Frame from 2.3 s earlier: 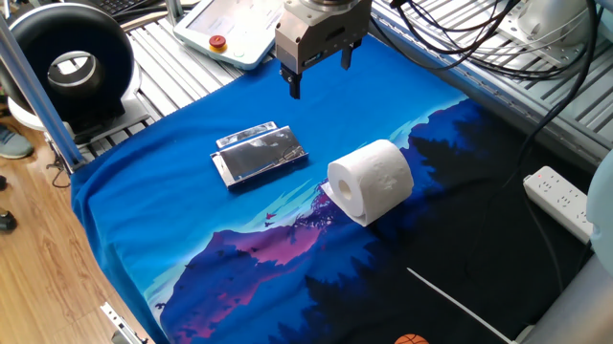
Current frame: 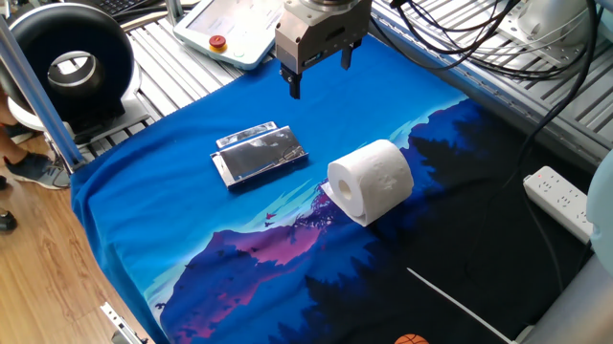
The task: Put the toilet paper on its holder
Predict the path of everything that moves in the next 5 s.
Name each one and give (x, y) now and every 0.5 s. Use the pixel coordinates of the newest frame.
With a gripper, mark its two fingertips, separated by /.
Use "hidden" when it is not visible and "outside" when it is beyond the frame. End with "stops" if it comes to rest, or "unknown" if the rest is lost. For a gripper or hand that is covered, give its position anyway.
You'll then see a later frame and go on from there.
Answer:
gripper: (298, 95)/(346, 69) (298, 95)/(346, 69) (298, 95)/(346, 69) (324, 88)/(327, 86) (327, 95)/(331, 94) (327, 96)/(331, 95) (329, 95)/(333, 94) (333, 90)/(337, 89) (332, 85)/(336, 83) (328, 84)/(331, 83) (323, 86)/(327, 85)

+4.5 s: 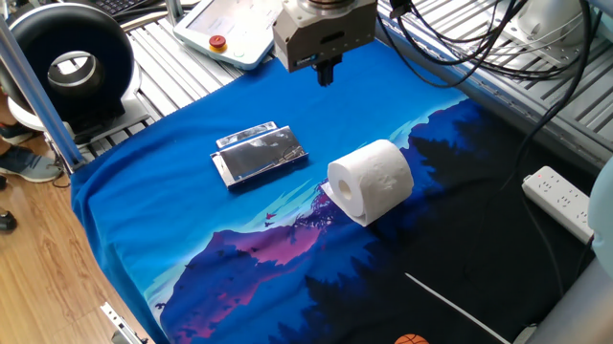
gripper: (328, 84)/(331, 83) (323, 86)/(327, 85) (321, 89)/(324, 88) (321, 93)/(325, 92) (318, 93)/(321, 92) (312, 93)/(316, 93) stops

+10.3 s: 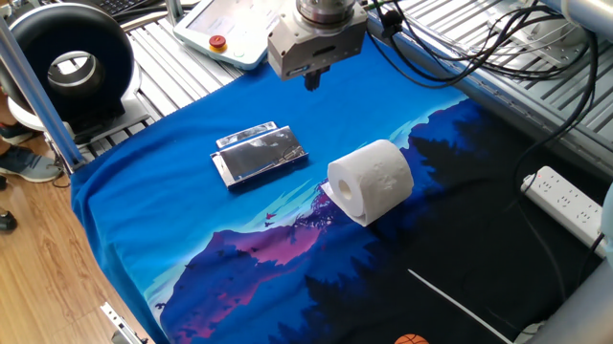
gripper: (313, 88)/(316, 87) (317, 93)/(320, 92) (326, 104)/(329, 102) (333, 109)/(337, 108) (349, 116)/(353, 115) (352, 120)/(356, 119) (369, 134)/(373, 133) (373, 140)/(376, 139) (370, 147)/(374, 145) (371, 150)/(374, 149) (377, 153)/(381, 151)

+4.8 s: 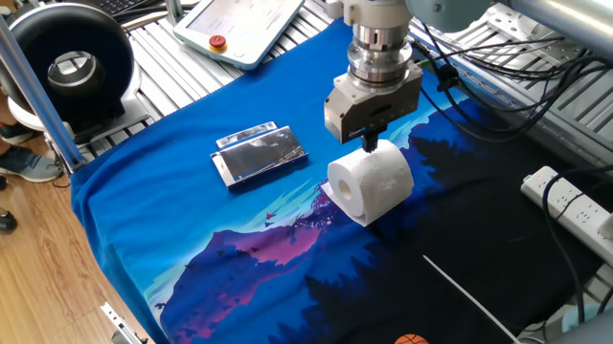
gripper: (372, 151)/(375, 150) (379, 153)/(382, 151) (371, 151)/(380, 147) (346, 159)/(384, 139) (337, 159)/(384, 135) (334, 153)/(384, 133) (332, 153)/(385, 136) (338, 155)/(390, 135) (336, 158)/(385, 137) stops

